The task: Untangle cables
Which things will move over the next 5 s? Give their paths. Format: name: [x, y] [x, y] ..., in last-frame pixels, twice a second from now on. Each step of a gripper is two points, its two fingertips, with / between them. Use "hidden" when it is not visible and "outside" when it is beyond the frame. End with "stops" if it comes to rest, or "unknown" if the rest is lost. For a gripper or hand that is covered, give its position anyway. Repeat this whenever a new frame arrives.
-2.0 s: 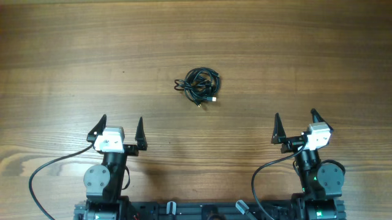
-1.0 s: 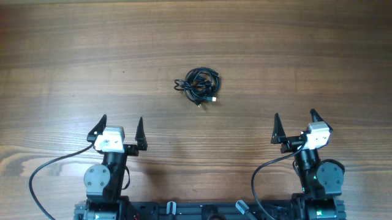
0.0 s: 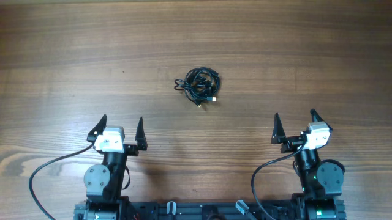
robot's left gripper: [107, 116]/[140, 118] [107, 116]/[140, 118] [107, 116]/[140, 118] [107, 116]/[140, 118] [107, 116]/[140, 118] [107, 116]/[140, 118] [114, 110]/[146, 115] [134, 82]/[159, 78] [146, 87]/[167, 71] [170, 73]/[191, 76] [173, 76]/[187, 89]
robot's right gripper: [276, 115]/[310, 110] [276, 115]/[310, 110] [276, 115]/[310, 110] [276, 115]/[310, 110] [276, 115]/[310, 110] [276, 115]/[310, 110] [263, 126]/[294, 112] [252, 112]/[273, 101] [253, 97]/[273, 100] [256, 97]/[277, 100] [257, 97]/[278, 101]

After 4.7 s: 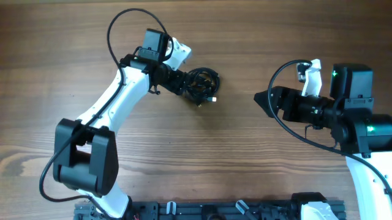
thick black cable: [202, 84] [202, 81] [202, 78] [204, 74] [211, 68] [218, 61] [218, 64] [216, 77] [222, 101] stops
thin black cable: [197, 87] [199, 84] [200, 82] [202, 78] [210, 71] [217, 65] [217, 68] [214, 81] [223, 106] [223, 110] [225, 107]
robot's left gripper: [171, 72]/[189, 84] [179, 84]/[183, 88] [183, 87]/[190, 94] [193, 83]/[193, 83] [215, 71]/[215, 71] [209, 72]/[209, 72] [209, 71]/[209, 71] [205, 73]/[205, 73] [177, 86]/[199, 82] [206, 84]/[220, 92] [213, 92]/[213, 92]
robot's right gripper: [256, 97]/[278, 101] [257, 97]/[279, 101] [257, 97]/[279, 101] [257, 91]/[278, 96] [239, 90]/[257, 95] [233, 68]/[247, 75] [209, 73]/[214, 77] [220, 88]/[221, 89] [230, 106]/[230, 106] [231, 106]/[232, 106] [223, 101]/[223, 101]

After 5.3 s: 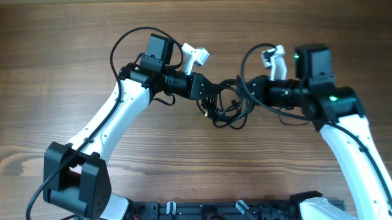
thick black cable: [227, 102] [233, 95] [233, 97] [207, 114] [200, 112] [202, 111] [210, 104] [201, 108] [199, 109] [195, 106] [205, 111]
thin black cable: [227, 106] [238, 98] [240, 100] [205, 117] [195, 114] [197, 113] [208, 109] [203, 118] [198, 120] [197, 116] [205, 122]
robot's left gripper: [216, 91]/[217, 92] [211, 89]/[211, 89] [209, 89]/[210, 89] [196, 91]/[213, 91] [182, 99]/[201, 97] [195, 116]/[199, 116] [216, 92]/[216, 92] [204, 80]/[204, 80] [198, 78]/[198, 78] [195, 74]/[195, 74] [201, 79]/[201, 79]
robot's right gripper: [240, 90]/[241, 90] [263, 85]/[264, 85] [265, 94]/[266, 94] [254, 93]/[275, 100] [254, 93]/[275, 99] [254, 92]/[275, 99] [248, 87]/[263, 92] [235, 88]/[245, 92] [225, 92]/[232, 96] [209, 96]/[220, 95] [208, 92]/[217, 89]

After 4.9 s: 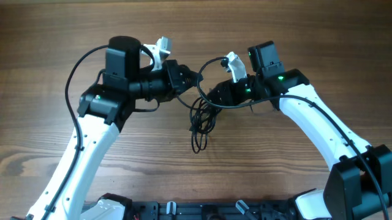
thick black cable: [202, 111] [214, 108] [227, 106] [237, 124] [244, 137] [244, 137] [244, 137] [237, 133] [227, 120] [217, 104] [210, 87]
thin black cable: [203, 122] [213, 122] [223, 121] [239, 133] [249, 142] [249, 142] [249, 142] [242, 137] [232, 126] [222, 111] [213, 94]
robot's left gripper: [201, 78]/[201, 78] [201, 78]/[201, 78] [150, 96]/[164, 88] [200, 122]/[222, 130] [227, 124]/[247, 135] [221, 104]/[246, 113] [226, 114]/[248, 124] [233, 122]/[234, 122] [217, 95]/[218, 95] [216, 89]/[216, 89] [215, 66]/[215, 66]
robot's right gripper: [209, 96]/[218, 92] [216, 93]/[216, 93] [246, 99]/[248, 100] [263, 71]/[283, 84] [266, 72]/[286, 84] [266, 72]/[286, 84] [266, 73]/[286, 84] [266, 73]/[286, 84] [227, 86]/[242, 90] [223, 94]/[235, 99] [217, 86]/[228, 92]

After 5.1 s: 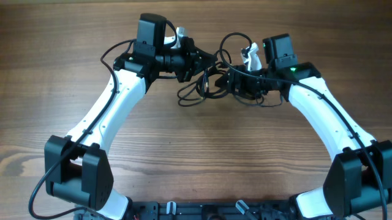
thick black cable: [210, 83] [211, 88] [207, 84] [198, 89] [190, 93] [183, 97] [183, 99] [184, 102] stops
thin black cable: [212, 89] [209, 95] [204, 90] [204, 93] [205, 96] [207, 99] [211, 101] [201, 105] stops
robot's left gripper: [216, 61]/[216, 61] [217, 60]/[218, 60] [219, 62]/[219, 61] [194, 23]/[194, 22] [143, 62]/[143, 62] [115, 81]/[116, 81] [106, 84]/[109, 82] [162, 78]/[175, 77] [170, 81]/[184, 81] [178, 81]/[190, 80] [181, 87]/[189, 86]
robot's right gripper: [216, 84]/[227, 89] [211, 90]/[222, 95] [205, 94]/[216, 100] [206, 99]/[216, 104] [224, 110]/[225, 110] [259, 104]/[259, 104] [286, 101]/[287, 102] [240, 102]/[264, 106] stops

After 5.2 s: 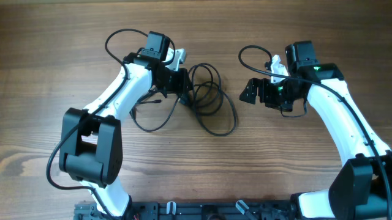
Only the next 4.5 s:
thick black cable: [186, 101] [187, 101] [189, 86] [196, 47] [208, 64] [198, 55] [174, 44] [109, 49] [136, 44] [164, 46]
thin black cable: [201, 105] [202, 104] [201, 95] [201, 77] [203, 130] [203, 132] [201, 124] [193, 120] [195, 120] [198, 120]
robot's left gripper: [187, 88]/[193, 88] [194, 88]/[199, 88] [196, 58]/[196, 58] [188, 24]/[188, 24] [217, 48]/[217, 48] [197, 9]/[197, 9] outside outside [173, 31]/[173, 31] [155, 19]/[156, 19]
robot's right gripper: [241, 98]/[265, 104] [241, 99]/[265, 106] [240, 95]/[259, 101] [235, 79]/[250, 85] [232, 75]/[246, 82] [208, 92]/[224, 98] [191, 121]/[206, 125] [202, 126]/[218, 130] [194, 75]/[213, 76] [169, 90]/[182, 80]

